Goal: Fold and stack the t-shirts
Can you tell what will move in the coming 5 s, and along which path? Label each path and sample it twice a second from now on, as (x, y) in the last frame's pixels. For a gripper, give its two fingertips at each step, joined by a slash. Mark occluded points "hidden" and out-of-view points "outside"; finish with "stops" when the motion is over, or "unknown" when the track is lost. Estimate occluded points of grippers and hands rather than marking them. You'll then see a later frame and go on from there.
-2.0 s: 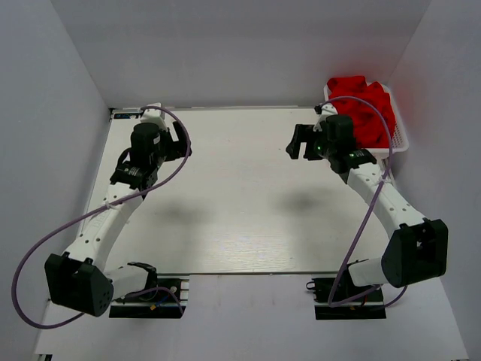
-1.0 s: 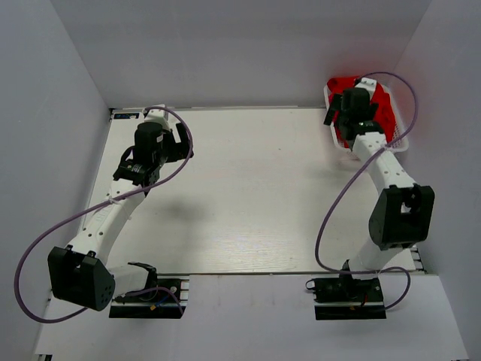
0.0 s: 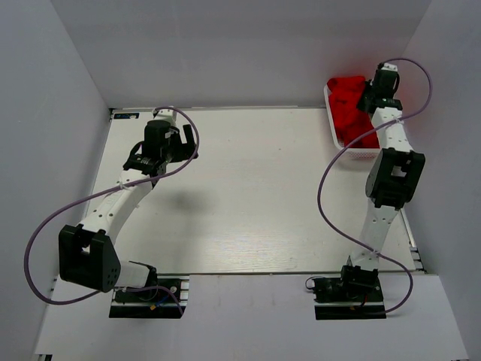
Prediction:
red t-shirt: (362, 115) (368, 85) (332, 102) (277, 150) (249, 175) (251, 175) (252, 175) (254, 171) (260, 155) (262, 144) (256, 155)
robot's left gripper: (172, 150)/(196, 147) (173, 148)/(196, 145) (170, 145)/(194, 142) (161, 153)/(185, 148) (187, 188)/(209, 185) (205, 199)/(225, 199) (218, 195)/(218, 195) (219, 179)/(219, 179) (203, 131)/(203, 131) (174, 91)/(174, 91) (130, 68)/(130, 68)
robot's right gripper: (362, 104)/(363, 104) (390, 35)/(392, 35) (329, 14)/(330, 13) (277, 135)/(279, 133) (291, 153)/(310, 153) (276, 174)/(297, 169) (258, 193)/(276, 188) (276, 179)/(276, 179) (334, 136)/(334, 136) (378, 90)/(378, 90) (422, 65)/(422, 65)

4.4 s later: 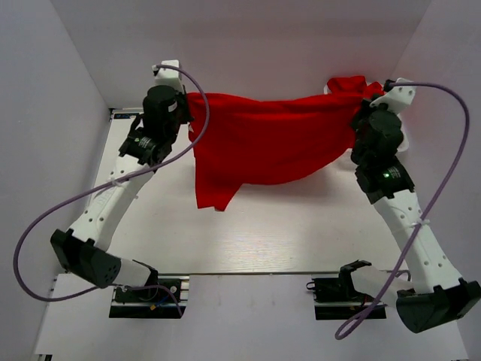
red t-shirt: (264, 141) (258, 152) (252, 163) (245, 173) (239, 169) (236, 167) (236, 167) (236, 167) (235, 167) (231, 167) (230, 167)
robot's left gripper: (184, 100)/(184, 100) (144, 73)/(144, 73) (125, 60)/(125, 60) (170, 124)/(190, 123) (164, 130)/(186, 128) (174, 168)/(196, 163) (184, 162)/(204, 157) (184, 161)/(204, 156) (183, 161)/(203, 157) (178, 162)/(198, 158) (177, 162)/(197, 158)
robot's right gripper: (369, 102)/(369, 102) (409, 66)/(409, 66) (398, 67)/(398, 67) (297, 120)/(317, 120) (291, 125)/(312, 126) (283, 148)/(303, 149) (280, 122)/(297, 123) (288, 119)/(298, 120) (300, 121)/(300, 121) (314, 118)/(314, 118) (295, 116)/(314, 112)

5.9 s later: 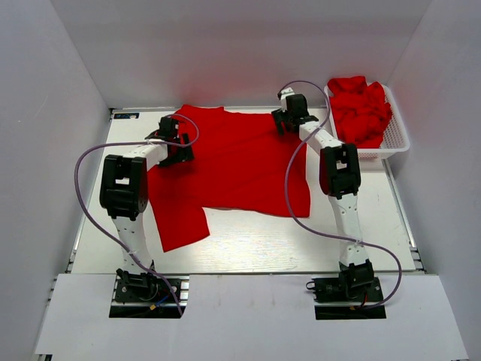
red t-shirt: (223, 169) (221, 170) (219, 170) (218, 170) (218, 170) (221, 168) (228, 161) stops
robot's left gripper: (168, 166)/(188, 160) (164, 167)/(184, 160) (159, 168)/(179, 161) (165, 167)/(185, 161) (170, 140)/(189, 134) (173, 136)/(191, 130) (183, 127)/(200, 120) (170, 137)/(189, 130) (157, 233)/(178, 220) (161, 240)/(178, 228) (173, 225)/(173, 225)
robot's right gripper: (283, 129)/(301, 121) (292, 129)/(310, 122) (304, 128)/(323, 120) (277, 127)/(296, 119) (270, 151)/(288, 152) (277, 154)/(296, 159) (292, 144)/(310, 150) (292, 145)/(312, 146) (291, 171)/(312, 175) (295, 165)/(316, 170) (299, 176)/(320, 181)

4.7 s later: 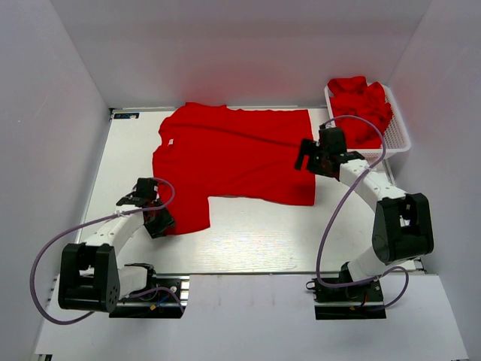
red t-shirt: (228, 161) (228, 161) (229, 162) (230, 165) (231, 170) (234, 166) (236, 160) (237, 153) (236, 150) stops
robot's left gripper: (165, 234)/(174, 228) (173, 228)/(173, 228) (176, 233)/(176, 233) (179, 240)/(179, 240) (182, 247)/(182, 247) (188, 200)/(188, 200) (191, 155)/(191, 155) (191, 136)/(191, 136) (181, 127)/(181, 127) (183, 124)/(183, 124) (168, 120)/(186, 112)
robot's right gripper: (296, 166)/(317, 171) (305, 188)/(326, 195) (301, 200)/(318, 208) (309, 203)/(309, 203) (315, 216)/(315, 216) (310, 204)/(310, 204) (306, 181)/(306, 181) (312, 164)/(312, 164) (318, 160)/(318, 160) (319, 159)/(319, 159) (307, 150)/(324, 154)

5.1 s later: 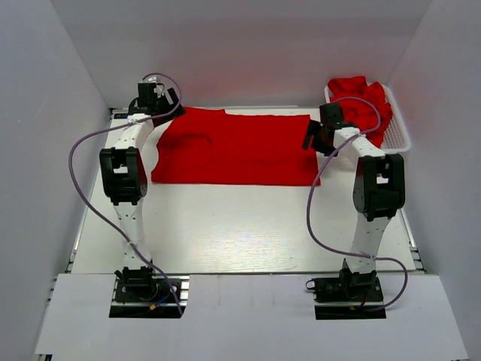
red t-shirt: (236, 149) (236, 151) (234, 163) (233, 188) stops
robot's left gripper: (167, 120)/(185, 112) (175, 152)/(193, 143) (175, 184)/(192, 174) (158, 206)/(178, 193) (150, 162)/(170, 151) (156, 159)/(171, 151) (171, 153)/(171, 153) (171, 150)/(171, 150) (172, 149)/(172, 149) stops
robot's right gripper: (306, 149)/(325, 154) (292, 158)/(311, 163) (294, 179)/(312, 186) (296, 195)/(316, 201) (296, 156)/(317, 161) (293, 155)/(313, 159) (291, 150)/(312, 154) (290, 135)/(310, 138) (288, 141)/(306, 143) (290, 141)/(304, 144) (297, 142)/(297, 142)

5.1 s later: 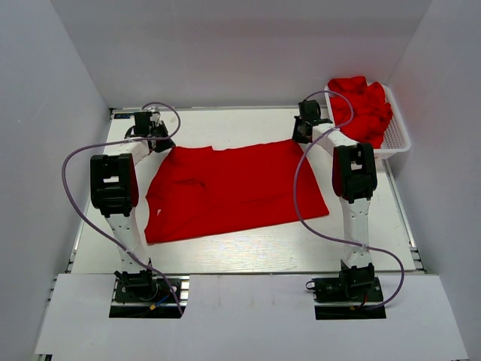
robot's left gripper: (175, 145)/(175, 145) (173, 138)/(173, 138) (169, 158)/(169, 158) (169, 185)/(169, 185) (164, 202)/(177, 195) (154, 187)/(173, 174) (158, 187)/(176, 174) (162, 174)/(179, 163) (175, 176)/(183, 171) (179, 172)/(179, 172) (177, 176)/(177, 176)
robot's right gripper: (297, 140)/(297, 140) (301, 129)/(301, 129) (309, 145)/(309, 145) (314, 152)/(314, 152) (307, 168)/(326, 173) (281, 158)/(300, 158) (213, 157)/(227, 151) (205, 167)/(219, 163) (211, 171)/(226, 167) (213, 170)/(229, 167) (217, 170)/(233, 167)

